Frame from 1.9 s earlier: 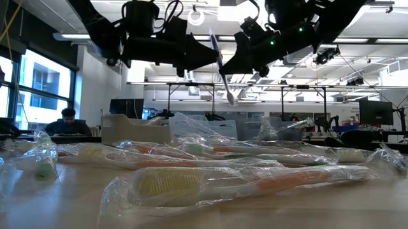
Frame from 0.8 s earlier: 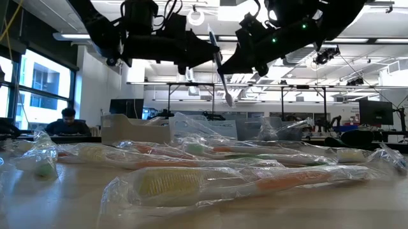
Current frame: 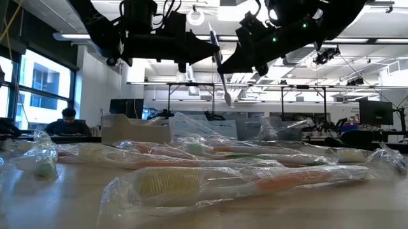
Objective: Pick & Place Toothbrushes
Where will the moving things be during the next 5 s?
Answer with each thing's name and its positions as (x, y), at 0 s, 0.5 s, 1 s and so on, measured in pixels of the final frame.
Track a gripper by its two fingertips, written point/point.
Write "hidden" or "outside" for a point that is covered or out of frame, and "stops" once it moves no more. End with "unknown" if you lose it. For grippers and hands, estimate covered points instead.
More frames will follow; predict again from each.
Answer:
blue wrapped toothbrush: (220, 67) (219, 66) (217, 69) (212, 81) (204, 101) (203, 113) (203, 124) (204, 133) (204, 133) (204, 133) (213, 133)
translucent white basket: (203, 129) (203, 129) (203, 129) (203, 129) (203, 129) (203, 129) (203, 129) (203, 129) (203, 129) (203, 129) (213, 129)
robot's left gripper: (219, 50)/(220, 49) (220, 50)/(220, 49) (218, 51)/(218, 51) (211, 72)/(211, 72) (205, 91)/(205, 91) (205, 104)/(205, 103) (201, 106)/(208, 102) (200, 105)/(207, 101) (187, 111)/(187, 111) (178, 116)/(178, 116) (190, 115)/(190, 115)
robot's right gripper: (218, 71)/(219, 71) (215, 67)/(219, 71) (236, 55)/(243, 60) (240, 70)/(247, 73) (240, 77)/(247, 80) stops

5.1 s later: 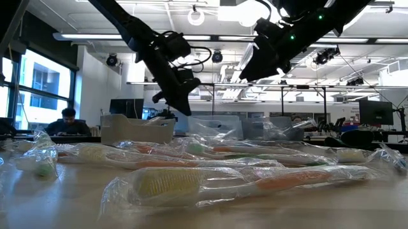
robot's left gripper: (189, 115)/(189, 115) (195, 99)/(195, 99) (198, 94)/(198, 94) (205, 102)/(205, 102) (202, 107)/(202, 107) (194, 101)/(194, 101) (176, 94)/(176, 94) (172, 89)/(172, 89) stops
robot's right gripper: (240, 78)/(247, 80) (245, 86)/(251, 87) (256, 96)/(259, 97) (256, 96)/(258, 97) (256, 96)/(258, 97) (250, 114)/(250, 114) (243, 129)/(243, 129) (226, 124)/(226, 124) (229, 117)/(229, 117) (250, 86)/(250, 87) (264, 88)/(264, 88)

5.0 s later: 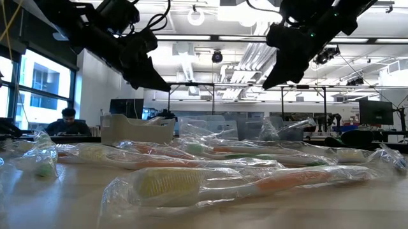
orange wrapped toothbrush: (157, 147) (157, 147) (157, 147) (157, 147) (157, 147) (157, 147) (157, 147) (157, 147) (157, 147) (158, 147) (162, 110)
robot's left gripper: (171, 90)/(171, 90) (173, 86)/(173, 86) (174, 86)/(174, 86) (180, 94)/(180, 94) (181, 109)/(179, 110) (180, 120)/(173, 123) (180, 127)/(172, 130) (183, 140)/(175, 143) (170, 150)/(161, 152) (165, 149)/(164, 149) (161, 112)/(160, 112)
robot's right gripper: (264, 88)/(264, 88) (270, 69)/(270, 69) (284, 49)/(284, 50) (293, 58)/(293, 58) (295, 62)/(295, 62) stops

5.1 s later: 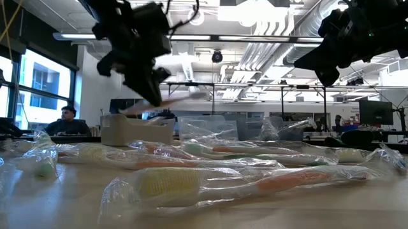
orange wrapped toothbrush: (163, 104) (165, 72) (157, 85) (149, 102) (147, 110) (147, 116) (148, 121) (148, 125) stops
robot's left gripper: (160, 106)/(160, 106) (164, 72)/(164, 72) (152, 90)/(153, 90) (148, 103)/(149, 103) (147, 109)/(147, 109) (147, 109)/(147, 109) stops

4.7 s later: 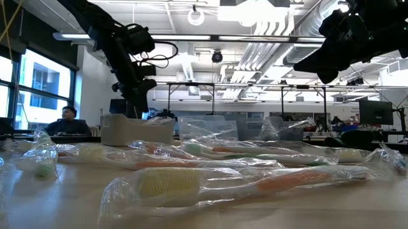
robot's left gripper: (143, 111)/(146, 111) (145, 110)/(148, 110) (152, 96)/(155, 96) (159, 92)/(162, 91) (163, 87)/(165, 87) (172, 50)/(173, 48) (176, 38)/(177, 35) (179, 33)/(180, 29) (180, 32)/(181, 27) (180, 31)/(181, 27) (185, 19)/(186, 13)

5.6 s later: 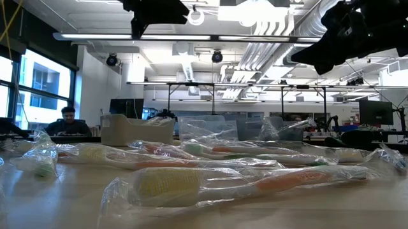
robot's left gripper: (188, 22)/(190, 14) (191, 32)/(193, 25) (190, 33)/(193, 26) (189, 35)/(192, 29) (185, 67)/(189, 64) (171, 102)/(176, 101) (172, 122)/(179, 122) (183, 119)/(189, 118) (181, 120)/(190, 118) (179, 120)/(194, 117) (178, 124)/(194, 121)

